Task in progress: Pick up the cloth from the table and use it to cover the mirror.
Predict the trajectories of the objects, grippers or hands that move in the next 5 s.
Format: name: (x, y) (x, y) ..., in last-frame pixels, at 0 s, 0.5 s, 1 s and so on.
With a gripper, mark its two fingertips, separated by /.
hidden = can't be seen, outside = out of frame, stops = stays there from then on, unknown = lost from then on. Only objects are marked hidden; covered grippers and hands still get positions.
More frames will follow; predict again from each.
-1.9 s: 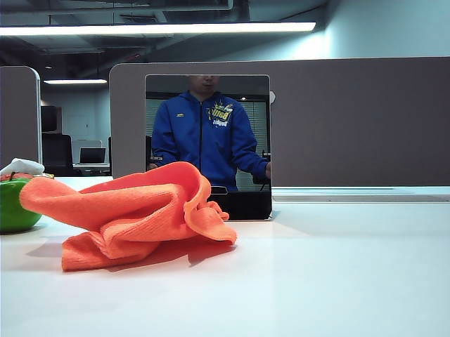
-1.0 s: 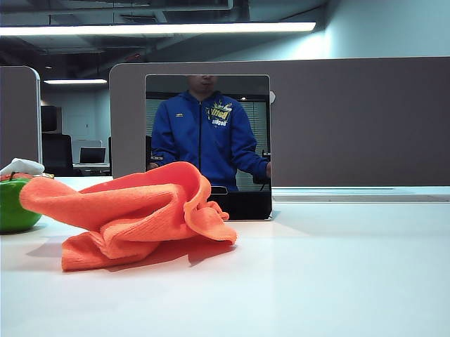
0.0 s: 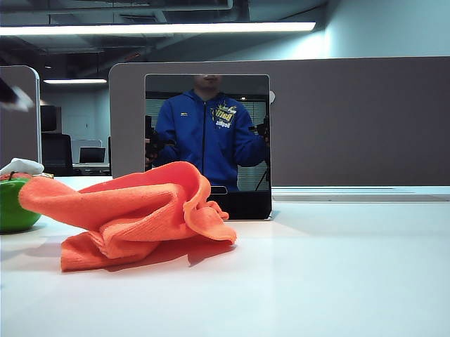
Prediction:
robot's left gripper: (11, 98)/(13, 97) (28, 127)/(33, 125) (13, 134)/(42, 122) (9, 173)/(40, 143) (21, 201)/(52, 170) (43, 203)/(70, 174) (54, 205)/(78, 177) (59, 208)/(83, 180) (70, 202)/(83, 186) (76, 195)/(78, 193) (89, 166)/(91, 163)
robot's right gripper: outside (333, 65)/(333, 65) (285, 79)/(289, 81) (281, 81)/(285, 83) (281, 81)/(285, 83) (284, 89)/(289, 92) (284, 90)/(290, 93) (286, 91)/(292, 94) (286, 91)/(292, 94) (284, 104)/(290, 106) (224, 135)/(244, 156)

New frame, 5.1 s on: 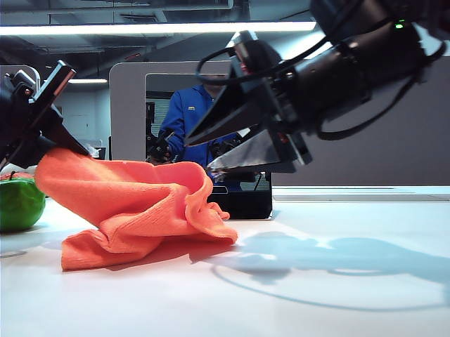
orange cloth: (131, 208) (131, 206) (131, 205) (130, 204) (140, 189) (161, 160) (179, 134) (183, 121) (192, 103) (203, 115) (207, 122)
robot's left gripper: (90, 161)/(92, 159) (93, 154)/(95, 152) (93, 154)/(95, 152) (94, 147)/(96, 144) (101, 131)/(103, 128) (108, 97)/(109, 95) (104, 50)/(106, 48) (103, 6)/(104, 3) outside (117, 21)/(118, 19) (127, 35)/(128, 34)
robot's right gripper: (193, 142)/(215, 167) (187, 164)/(214, 183) (191, 186)/(221, 204) (189, 215)/(210, 225) (190, 179)/(190, 179) (226, 143)/(227, 143) (253, 89)/(253, 89) (263, 32)/(263, 32) (270, 1)/(271, 1) (290, 21)/(290, 21) (288, 32)/(288, 32)

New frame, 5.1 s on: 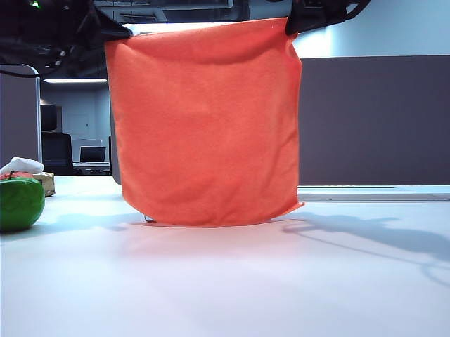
orange cloth: (207, 124) (209, 136) (210, 144) (209, 146) (208, 147) (209, 148) (210, 149) (210, 149) (212, 150) (221, 150) (222, 150)
robot's left gripper: (129, 36)/(130, 34) (134, 60)/(136, 58) (143, 70)/(144, 69) (146, 77)/(148, 76) (146, 80)/(147, 78) (138, 94)/(149, 84) (135, 100)/(151, 87) (134, 108)/(151, 95) (128, 128)/(147, 116) stops
robot's right gripper: (288, 33)/(289, 33) (283, 49)/(283, 49) (285, 67)/(286, 67) (286, 74)/(286, 74) (284, 81)/(285, 81) (284, 85)/(289, 85) (281, 93)/(294, 91) (280, 100)/(296, 97) (283, 111)/(300, 108) (289, 118)/(308, 114) (285, 116)/(312, 110)

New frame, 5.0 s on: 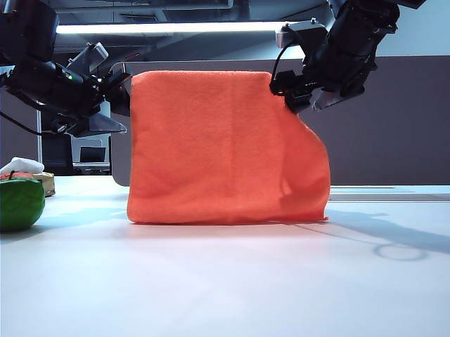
robot's left gripper: (127, 130)/(146, 118) (125, 130)/(145, 118) (125, 130)/(144, 118) (126, 116)/(144, 105) (125, 89)/(140, 79) (96, 59)/(113, 46) (120, 86)/(135, 66) (129, 91)/(143, 71) (134, 83)/(147, 65) (139, 75)/(140, 75) (133, 78)/(134, 77)
robot's right gripper: (285, 117)/(312, 111) (277, 100)/(308, 94) (274, 76)/(306, 71) (275, 88)/(307, 82) (276, 92)/(307, 87) (276, 93)/(307, 88) (276, 96)/(307, 90) stops

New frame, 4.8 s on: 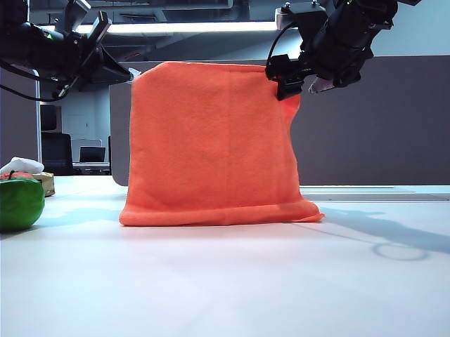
orange cloth: (215, 145) (219, 146) (224, 146) (226, 149) (237, 157) (257, 153) (259, 120) (276, 94) (271, 89) (275, 88) (281, 89)
robot's left gripper: (133, 79)/(134, 77) (132, 78)/(134, 76) (140, 50)/(141, 48) (138, 48)/(138, 46) (129, 56)/(130, 48) (130, 70)/(123, 24) (170, 52)/outside (217, 32)/outside (259, 45)/outside (252, 90)/(262, 56) (254, 86)/(255, 84)
robot's right gripper: (277, 99)/(308, 93) (277, 99)/(308, 93) (278, 93)/(305, 88) (282, 88)/(297, 86) (284, 87)/(285, 87) (270, 41)/(270, 41) outside outside outside outside outside

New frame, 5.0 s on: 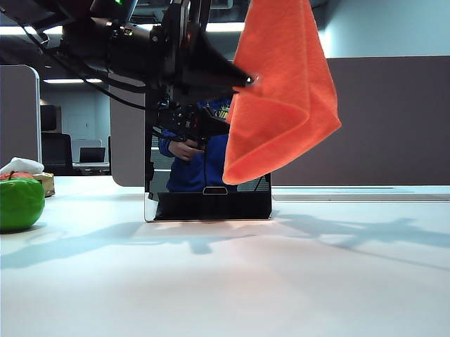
orange cloth: (281, 88) (282, 97) (282, 102) (243, 118) (222, 127) (212, 131) (207, 134) (203, 141) (203, 146) (201, 148) (200, 149)
robot's left gripper: (254, 86)/(255, 83) (252, 77)/(253, 75) (213, 35)/(214, 33) (145, 59)/(148, 58) (128, 57)/(131, 57) (119, 57)/(121, 57) (126, 69)/(128, 68) (130, 74)/(132, 74) (133, 80)/(136, 80) (132, 94)/(135, 94) (133, 106)/(135, 106)
robot's right gripper: outside outside outside (304, 22)/(304, 22) (296, 48)/(296, 48) (285, 42)/(285, 42) (281, 53)/(282, 53) (280, 65)/(280, 65) (281, 67)/(281, 67) (281, 85)/(281, 85) (281, 94)/(282, 93)

